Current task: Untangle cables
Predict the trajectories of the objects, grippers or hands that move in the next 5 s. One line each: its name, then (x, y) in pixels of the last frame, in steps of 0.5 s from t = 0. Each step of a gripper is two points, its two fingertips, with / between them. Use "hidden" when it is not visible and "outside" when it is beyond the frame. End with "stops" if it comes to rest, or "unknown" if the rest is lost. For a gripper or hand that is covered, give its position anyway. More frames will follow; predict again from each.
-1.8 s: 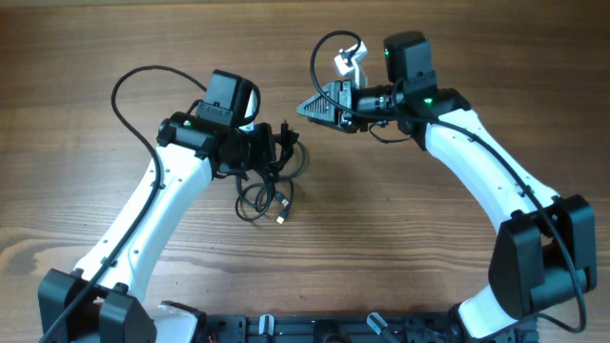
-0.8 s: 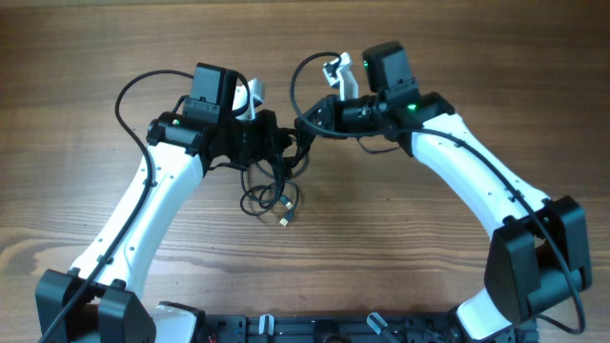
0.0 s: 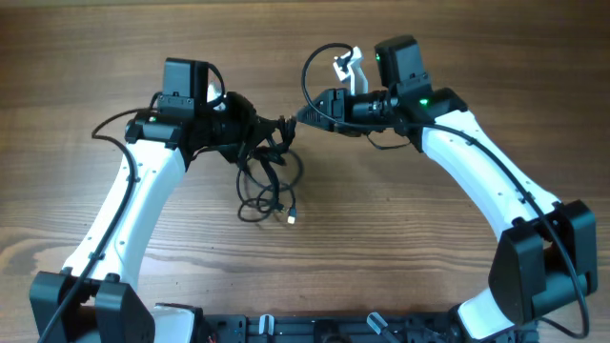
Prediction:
tangled black cables: (271, 171) (273, 171) (274, 179) (274, 191) (274, 204) (278, 200) (285, 202) (290, 204) (289, 197) (288, 189) (287, 185)
robot's left gripper: (275, 126)/(275, 125) (269, 125)/(269, 123) (282, 127)/(282, 125) (263, 119)/(263, 116) (250, 139)/(257, 133) (306, 174)/(313, 172) (319, 180)/(327, 176) (313, 171)/(314, 170) (325, 190)/(325, 190) (332, 158)/(332, 159) (332, 154)/(332, 154)
robot's right gripper: (299, 116)/(314, 120) (292, 150)/(301, 142) (288, 152)/(294, 133) (287, 153)/(287, 153) (305, 168)/(318, 166) (388, 112)/(422, 132) (385, 115)/(419, 133) (384, 118)/(419, 135) (375, 108)/(404, 108) (363, 122)/(383, 118) (315, 119)/(327, 118)

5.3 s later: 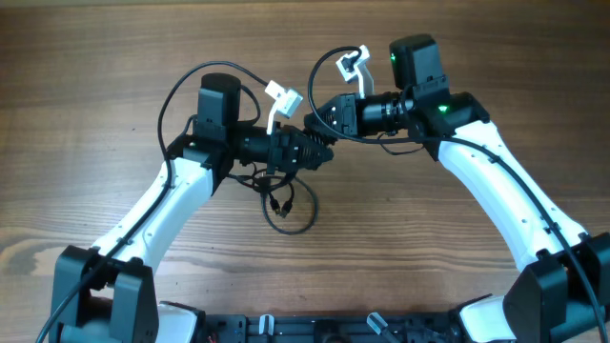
tangled black cables: (287, 185) (330, 159) (331, 164) (314, 171) (310, 175) (318, 183) (317, 180) (321, 171) stops
robot's left gripper: (331, 154)/(331, 155) (322, 147)/(322, 147) (295, 159)/(295, 159) (273, 166)/(273, 166) (289, 168)/(289, 167) (301, 171)/(301, 171) (301, 171)/(301, 171) (289, 169)/(289, 169) (274, 178)/(274, 178) (282, 181)/(282, 181) (283, 178)/(283, 178)
robot's right gripper: (306, 123)/(312, 123) (384, 93)/(384, 94) (400, 109)/(401, 109) (386, 108)/(405, 118) (335, 145)/(350, 141) (337, 142)/(346, 140) (335, 151)/(340, 150) (348, 136)/(348, 136) (374, 82)/(375, 82) (387, 112)/(422, 121) (346, 156)/(358, 157)

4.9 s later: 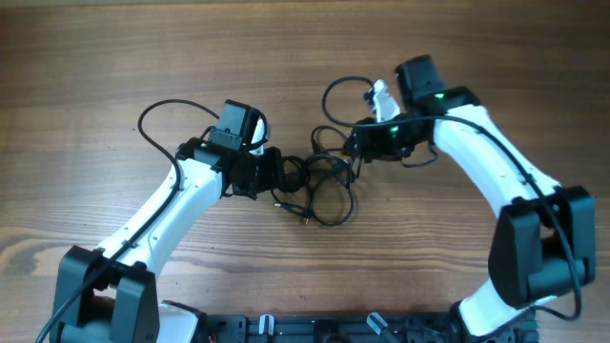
tangled black cables: (320, 177) (332, 167) (317, 147) (295, 130) (290, 121) (295, 121) (290, 130) (283, 134) (288, 120) (291, 119) (292, 114)
robot's left gripper: (283, 178)/(283, 178) (285, 174)/(286, 174) (300, 134)/(300, 134) (288, 109)/(288, 109) (290, 108)/(291, 108) (290, 120)/(290, 120) (267, 145)/(267, 145) (258, 147)/(258, 147) (292, 115)/(293, 115) (297, 115)/(297, 115) (262, 148)/(262, 148)
robot's right gripper: (344, 151)/(362, 153) (422, 94)/(423, 95) (402, 92)/(435, 106) (301, 110)/(318, 113) (290, 114)/(306, 122) (294, 114)/(295, 115) (291, 103)/(292, 103) (350, 100)/(352, 103) (301, 126)/(317, 130) (301, 121)/(304, 123) (310, 85)/(310, 85)

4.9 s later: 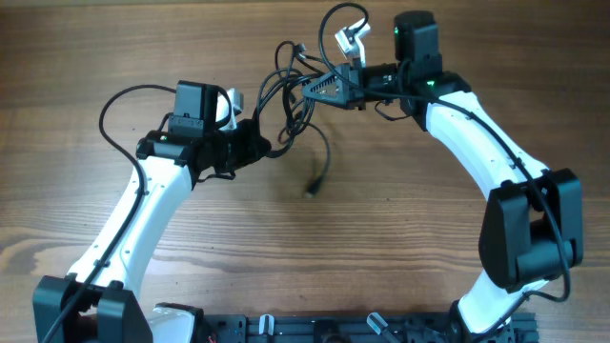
tangled black cables: (294, 110) (288, 131) (296, 134) (297, 129) (296, 129) (296, 119) (298, 118) (327, 117) (331, 127) (308, 145) (294, 155)
robot's left gripper: (268, 146)/(268, 146) (241, 169)/(241, 169) (270, 138)/(271, 138) (284, 123)/(284, 122) (284, 123)/(285, 122) (286, 125)/(286, 125) (287, 131)/(287, 131) (277, 150)/(277, 150) (281, 154)/(281, 154) (283, 142)/(283, 142) (272, 127)/(272, 126)
robot's right gripper: (305, 91)/(305, 92) (398, 47)/(398, 47) (332, 110)/(339, 115) (319, 133)/(342, 146) (288, 136)/(305, 162) (305, 125)/(308, 127) (313, 108)/(314, 109) (362, 66)/(363, 67) (449, 87)/(452, 91) (346, 113)/(361, 116) (278, 149)/(295, 147)

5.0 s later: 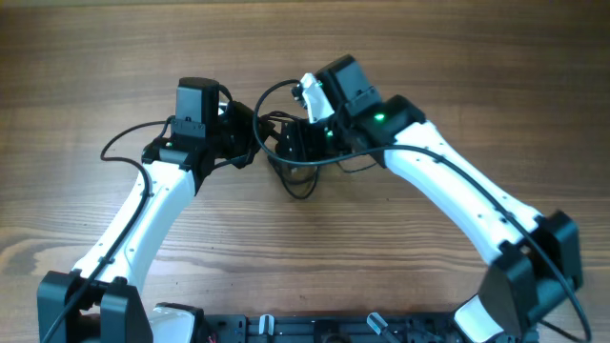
tangled black cables: (294, 155) (302, 148) (320, 129) (331, 105) (337, 141) (332, 184) (327, 180) (338, 179) (349, 168) (345, 168) (334, 173)
robot's left gripper: (272, 127)/(272, 126) (267, 134)/(267, 134) (256, 134)/(256, 133) (304, 82)/(304, 82) (302, 91)/(302, 91) (290, 125)/(290, 125) (268, 135)/(274, 118) (277, 138)/(298, 138) (312, 137)/(328, 148) (305, 118)/(329, 116) (255, 101)/(267, 85)
robot's right gripper: (278, 149)/(295, 147) (282, 147)/(283, 147) (447, 97)/(448, 97) (425, 133)/(426, 133) (393, 115)/(418, 120) (298, 152)/(313, 125) (301, 137)/(301, 136) (321, 131)/(321, 131) (329, 126)/(329, 126) (330, 131)/(330, 131) (310, 155)/(311, 155)

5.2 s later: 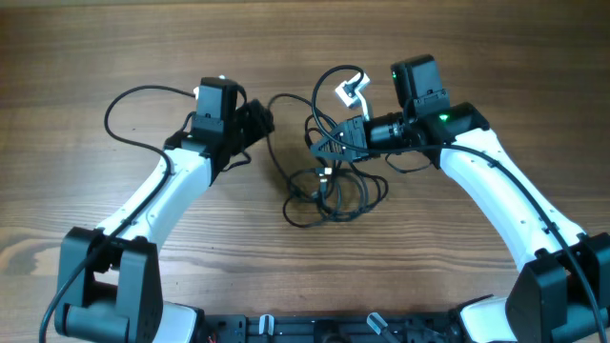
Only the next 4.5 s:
tangled black cables: (330, 175) (336, 175) (333, 163) (327, 148) (312, 154) (330, 165) (330, 171) stops
robot's left gripper: (248, 128)/(270, 114) (290, 147)/(308, 149) (318, 119)/(339, 116) (286, 95)/(310, 68) (187, 141)/(208, 103) (230, 138)/(256, 123) (259, 118)/(289, 116) (291, 149)/(313, 138) (289, 151)/(310, 139) (293, 152)/(302, 148)
robot's right gripper: (313, 151)/(313, 151) (316, 149)/(317, 149) (317, 148)/(317, 148) (315, 155)/(315, 155) (372, 146)/(373, 146) (332, 156)/(360, 150) (357, 98)/(400, 99) (377, 105)/(419, 110) (376, 109)/(418, 115) (376, 110)/(418, 115)

